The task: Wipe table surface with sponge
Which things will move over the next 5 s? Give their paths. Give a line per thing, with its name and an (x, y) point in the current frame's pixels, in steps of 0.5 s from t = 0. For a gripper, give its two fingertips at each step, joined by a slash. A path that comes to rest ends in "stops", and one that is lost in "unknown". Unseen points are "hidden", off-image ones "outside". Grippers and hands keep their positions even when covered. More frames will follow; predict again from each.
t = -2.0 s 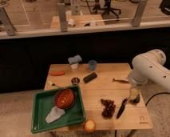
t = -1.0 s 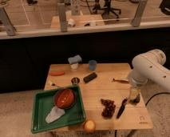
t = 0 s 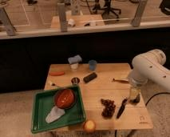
robot's right gripper: (131, 99)/(126, 79) (131, 97)/(126, 78) (125, 89)/(119, 71) (112, 81)/(105, 63) (104, 75)/(96, 59) (105, 75)/(96, 59) (102, 71)/(94, 56) (97, 64)/(87, 51) (91, 64)/(81, 52) (88, 65)/(78, 53) (86, 65)/(77, 53)

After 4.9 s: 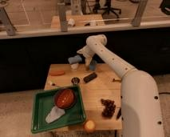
blue sponge: (75, 59) (75, 59) (75, 59) (75, 60) (76, 60) (79, 56) (88, 61) (96, 74) (99, 81) (102, 86) (102, 87)
robot's right gripper: (86, 65)/(77, 53) (85, 65)/(76, 53) (83, 65)/(76, 56) (80, 63)/(77, 59) (81, 63)/(78, 58) (85, 58)/(82, 53) (94, 65)/(91, 60) (101, 78)/(99, 73) (107, 86)/(102, 77) (108, 91)/(101, 79) (109, 93)/(101, 82)

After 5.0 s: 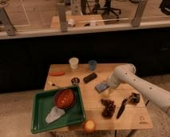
blue sponge: (102, 87) (102, 87) (102, 86) (101, 86) (99, 88) (100, 90) (103, 90) (106, 89) (104, 89) (101, 90) (99, 91)
robot's right gripper: (109, 93)/(101, 82) (106, 91)/(97, 81) (105, 90)/(95, 80) (103, 89)/(99, 84) (100, 88)/(99, 87) (98, 93)/(97, 92) (101, 94)/(100, 93) (107, 92)/(107, 91) (103, 87)/(103, 86) (98, 89)/(97, 88) (102, 93)/(101, 92)

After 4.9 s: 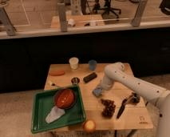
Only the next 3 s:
blue sponge: (99, 91) (103, 89) (100, 86) (96, 85) (96, 90) (102, 89) (107, 87)
robot's right gripper: (100, 93)/(99, 92) (105, 93)/(104, 92) (104, 87)/(103, 86) (97, 87)/(96, 86) (98, 92)/(97, 92) (105, 93)/(105, 92) (108, 88)/(108, 87)

